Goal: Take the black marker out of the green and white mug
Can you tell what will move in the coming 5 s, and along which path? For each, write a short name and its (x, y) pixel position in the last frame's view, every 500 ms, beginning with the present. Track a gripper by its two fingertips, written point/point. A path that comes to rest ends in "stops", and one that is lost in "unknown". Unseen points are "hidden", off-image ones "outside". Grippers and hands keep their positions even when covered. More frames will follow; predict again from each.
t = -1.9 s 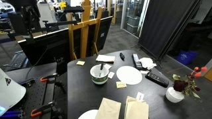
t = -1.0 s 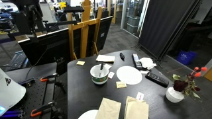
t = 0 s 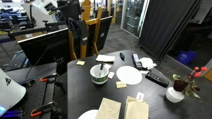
gripper: (86, 44)/(77, 38) (97, 49)/(84, 46) (98, 52)/(85, 48) (98, 52)/(85, 49) (102, 55)/(88, 54) (103, 59)/(90, 58) (101, 64)/(92, 63) (103, 66)/(95, 65) (104, 67)/(97, 66) (104, 69)/(96, 68) (104, 71)/(96, 69)

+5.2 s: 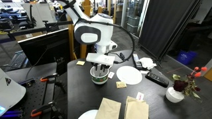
black marker with grey barrel: (101, 71) (100, 72) (99, 70) (99, 63) (93, 57) (88, 56) (84, 56) (79, 57) (83, 61) (87, 66) (90, 67)
gripper: (104, 71)/(97, 70) (102, 71)/(100, 71) (102, 70)/(100, 69) (101, 63)/(99, 63) (96, 53)/(94, 53) (89, 47)/(87, 47) (82, 48)/(80, 48) (82, 53)/(80, 53) (87, 58)/(85, 58) (90, 62)/(88, 62) (92, 64)/(88, 63)

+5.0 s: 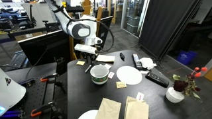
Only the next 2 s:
gripper: (92, 64)/(88, 63) (95, 61)/(86, 59) (95, 53)/(85, 52) (93, 46)/(82, 46) (93, 41)/(81, 43)

